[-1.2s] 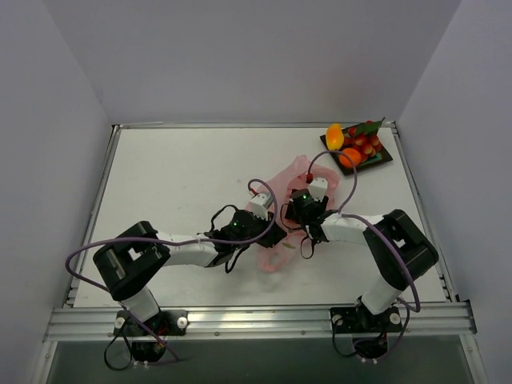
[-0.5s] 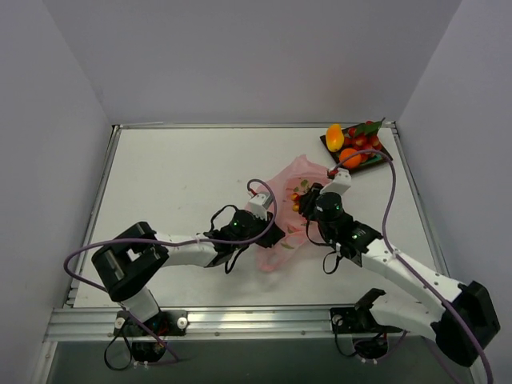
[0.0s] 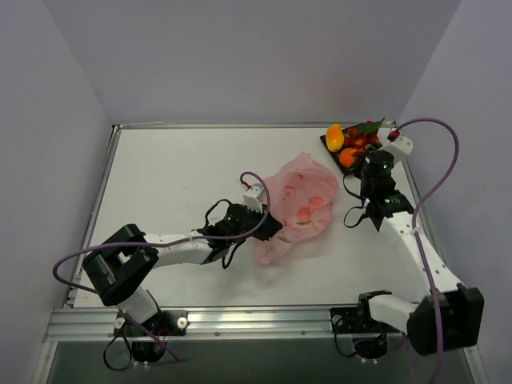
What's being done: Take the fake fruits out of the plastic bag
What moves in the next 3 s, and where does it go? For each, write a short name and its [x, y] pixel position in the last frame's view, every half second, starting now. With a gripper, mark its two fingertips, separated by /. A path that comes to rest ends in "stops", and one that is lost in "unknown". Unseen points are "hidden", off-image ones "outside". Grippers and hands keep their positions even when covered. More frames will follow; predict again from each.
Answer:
pink plastic bag: [298, 206] [298, 207] [298, 208] [313, 213] [333, 219] [349, 225] [349, 225]
left gripper: [282, 226]/[278, 230] [283, 227]/[279, 231] [284, 228]/[280, 232] [301, 233]/[291, 241] [319, 233]/[306, 249] [307, 217]/[302, 241] [222, 193]/[227, 211]
right gripper: [353, 165]/[357, 159] [355, 153]/[358, 148] [348, 141]/[358, 125] [353, 147]/[377, 127] [363, 158]/[396, 140] [372, 171]/[397, 149] [387, 180]/[391, 149]

